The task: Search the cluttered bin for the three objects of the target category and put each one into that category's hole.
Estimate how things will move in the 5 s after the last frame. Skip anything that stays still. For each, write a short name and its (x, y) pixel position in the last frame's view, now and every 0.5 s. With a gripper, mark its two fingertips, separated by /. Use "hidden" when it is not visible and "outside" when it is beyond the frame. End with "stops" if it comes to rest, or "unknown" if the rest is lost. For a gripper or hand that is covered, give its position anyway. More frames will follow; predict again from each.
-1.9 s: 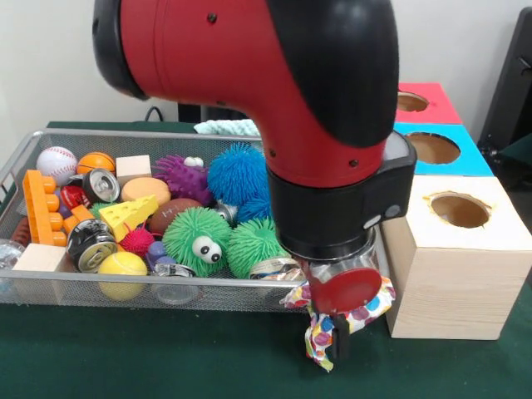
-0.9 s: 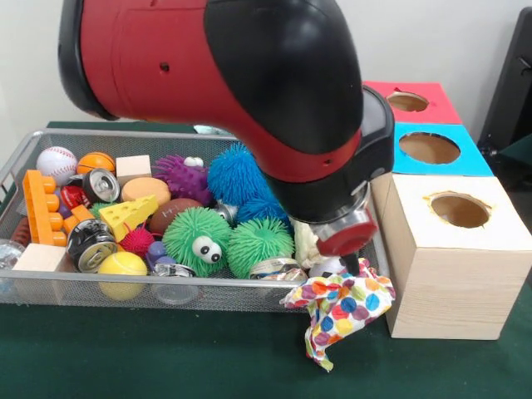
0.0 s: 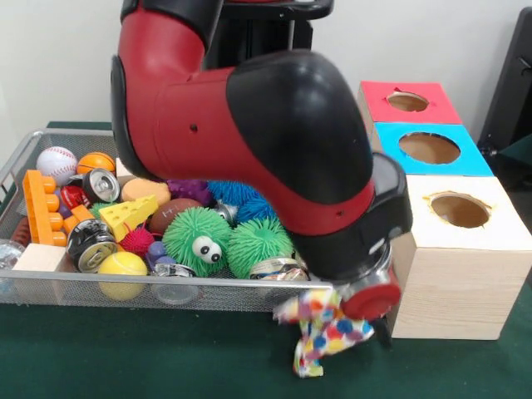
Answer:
crumpled polka-dot paper: (325, 327) (314, 382) (328, 368) (334, 352) (335, 350) (335, 349) (335, 349) (336, 349) (340, 345) (357, 340) (378, 321)
gripper: (380, 326)/(364, 296) (359, 385)/(347, 356) (356, 357)/(342, 329) (348, 331)/(333, 303) (292, 335)/(277, 307) (269, 343)/(255, 315) (294, 358)/(281, 330) (298, 381)/(287, 353) (316, 392)/(306, 364) (332, 392)/(322, 364) (358, 357)/(346, 330)

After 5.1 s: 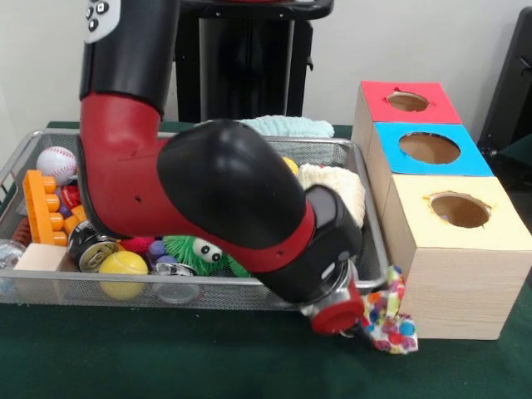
crumpled polka-dot paper: (382, 316) (367, 339) (366, 341) (366, 341) (366, 341) (366, 341) (366, 341) (367, 342) (373, 349) (377, 355) (376, 355)
gripper: (366, 327)/(351, 299) (357, 265)/(337, 237) (368, 252)/(345, 224) (381, 336)/(355, 308) (359, 367)/(334, 340) (328, 334)/(308, 306) (332, 339)/(314, 311) (346, 346)/(331, 319) (359, 350)/(345, 323) (353, 353)/(353, 352) (353, 354)/(353, 354)

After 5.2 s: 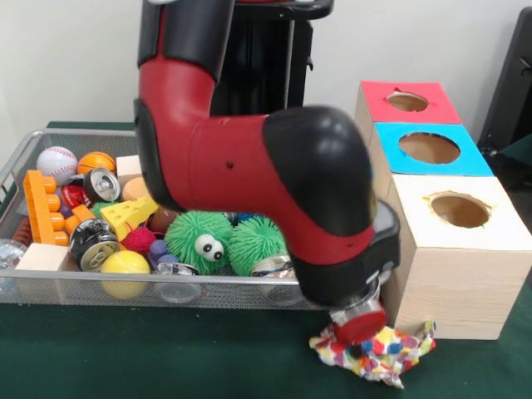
crumpled polka-dot paper: (374, 352) (360, 312) (353, 277) (371, 246) (443, 211) (483, 172) (465, 193) (427, 228) (411, 217) (421, 209) (453, 204)
gripper: (351, 350)/(351, 350) (338, 283)/(338, 283) (317, 229)/(317, 229) (333, 214)/(333, 214) (409, 186)/(409, 186) (475, 135)/(475, 135) (455, 149)/(455, 149) (412, 197)/(412, 197) (387, 180)/(387, 180) (403, 169)/(403, 169) (450, 176)/(450, 176)

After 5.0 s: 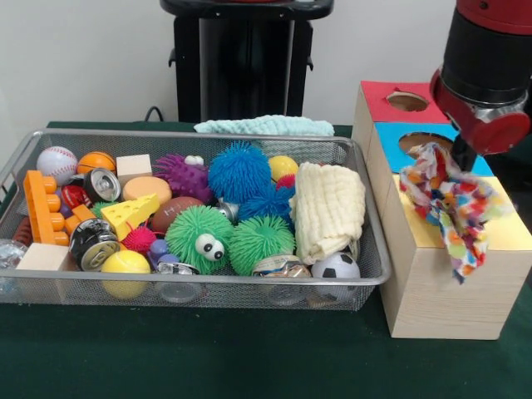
crumpled polka-dot paper: (451, 204) (463, 209) (462, 210) (455, 212) stops
gripper: (449, 176)/(449, 176) (484, 185)/(484, 185) (479, 195)/(479, 195) (462, 190)/(462, 190) (455, 165)/(455, 165) (485, 128)/(485, 128) (462, 91)/(462, 91) (390, 53)/(390, 53) (424, 70)/(424, 70) (455, 129)/(455, 129) (442, 186)/(442, 186)

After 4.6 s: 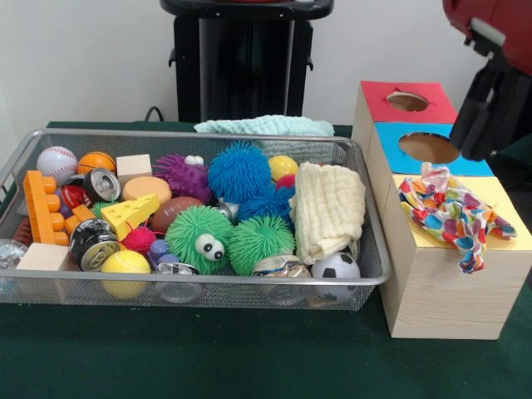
crumpled polka-dot paper: (454, 212) (454, 212) (454, 212) (454, 212) (454, 212) (454, 212) (454, 212) (454, 212) (454, 213) (455, 211) (465, 214)
gripper: (455, 144)/(455, 144) (439, 192)/(439, 192) (443, 188)/(443, 188) (476, 173)/(476, 173) (460, 208)/(460, 208) (452, 210)/(452, 210) (452, 204)/(452, 204) (439, 197)/(439, 197) (408, 185)/(408, 185) (396, 187)/(396, 187) (406, 191)/(406, 191)

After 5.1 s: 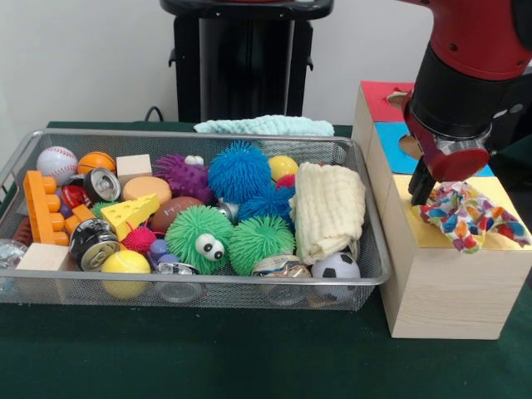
crumpled polka-dot paper: (467, 215) (474, 220) (477, 218) (480, 213) (480, 212) (480, 213) (483, 215) (477, 229) stops
gripper: (416, 190)/(416, 190) (423, 192)/(423, 192) (429, 193)/(429, 193) (449, 197)/(449, 197) (454, 203)/(454, 203) (448, 216)/(448, 216) (449, 208)/(449, 208) (461, 197)/(461, 197) (472, 179)/(472, 179) (469, 156)/(469, 156) (447, 148)/(447, 148)

